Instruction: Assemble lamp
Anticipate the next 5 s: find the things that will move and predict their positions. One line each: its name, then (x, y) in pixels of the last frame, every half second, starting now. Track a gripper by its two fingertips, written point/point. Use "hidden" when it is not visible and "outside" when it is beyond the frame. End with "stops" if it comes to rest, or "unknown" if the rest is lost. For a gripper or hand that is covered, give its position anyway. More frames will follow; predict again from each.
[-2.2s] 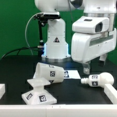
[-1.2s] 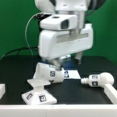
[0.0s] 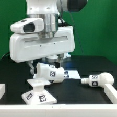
white square lamp base: (39, 93) (39, 93) (39, 93) (39, 93) (44, 94) (67, 96) (86, 97) (93, 97) (96, 97) (98, 97) (98, 97)
gripper: (36, 73)/(55, 68) (29, 77)/(51, 73) (25, 86)/(47, 81) (28, 87)/(45, 83) (32, 86)/(49, 84) (57, 87)/(75, 85) (77, 91)/(96, 90) (90, 91)/(109, 90) (88, 91)/(112, 89) (88, 91)/(112, 89) (93, 73)/outside

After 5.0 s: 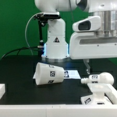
gripper: (93, 73)/outside (94, 73)/outside (102, 68)/outside (107, 70)/outside (112, 71)/outside (109, 73)/(113, 69) (106, 74)/(110, 70) (109, 74)/(111, 70) (109, 73)/(112, 68) (108, 73)/(112, 68) (107, 76)/(111, 70)

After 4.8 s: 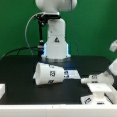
white light bulb: (99, 80) (99, 80) (99, 80) (99, 80) (99, 80) (99, 80) (95, 69) (93, 61) (93, 55) (93, 46) (100, 44)
gripper: (107, 74)/(112, 68) (106, 77)/(111, 71) (107, 78)/(111, 73) (105, 82)/(109, 76) (104, 83)/(108, 77) (104, 82)/(108, 77) (100, 71)/(105, 68) (95, 58)/(102, 56) (94, 53)/(103, 51) (90, 38)/(103, 38) (93, 41)/(109, 38)

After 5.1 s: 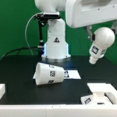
white light bulb: (101, 44) (100, 45) (97, 51) (100, 52) (94, 53) (96, 56) (98, 58) (101, 62) (101, 66) (100, 70) (100, 73)
gripper: (93, 40)/(110, 36) (91, 37)/(110, 34) (88, 44)/(106, 41) (93, 44)/(111, 41) (83, 46)/(103, 41) (87, 50)/(107, 45) (87, 52)/(108, 48) (92, 55)/(113, 50) (91, 58)/(112, 54) (91, 62)/(111, 57) (90, 66)/(110, 62)

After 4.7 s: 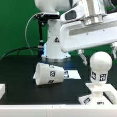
white square lamp base: (97, 97) (96, 97) (96, 97) (96, 97) (96, 97) (96, 97) (97, 97) (99, 96) stops
white light bulb: (100, 71) (100, 73) (98, 73) (98, 73) (97, 73) (97, 73) (99, 73) (101, 73) (102, 73) stops
gripper: (91, 64)/(111, 60) (90, 66)/(111, 63) (88, 67)/(113, 62) (84, 62)/(109, 60) (84, 64)/(108, 61) (88, 68)/(109, 66) (88, 68)/(109, 67) (97, 66)/(111, 70) (94, 67)/(114, 69) (90, 68)/(116, 67) (94, 68)/(115, 65)

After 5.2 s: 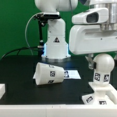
white light bulb: (103, 73) (103, 73) (103, 74) (103, 74) (103, 74) (103, 74) (103, 75) (101, 75) (102, 75) stops
gripper: (95, 68)/(114, 66) (95, 67)/(116, 67) (95, 68)/(114, 69) (92, 68)/outside (93, 69)/(114, 67) (98, 70)/(112, 68) (94, 70)/(115, 70) (91, 69)/(113, 70) (92, 68)/(116, 67) (96, 69)/(112, 67) (99, 69)/(108, 67)

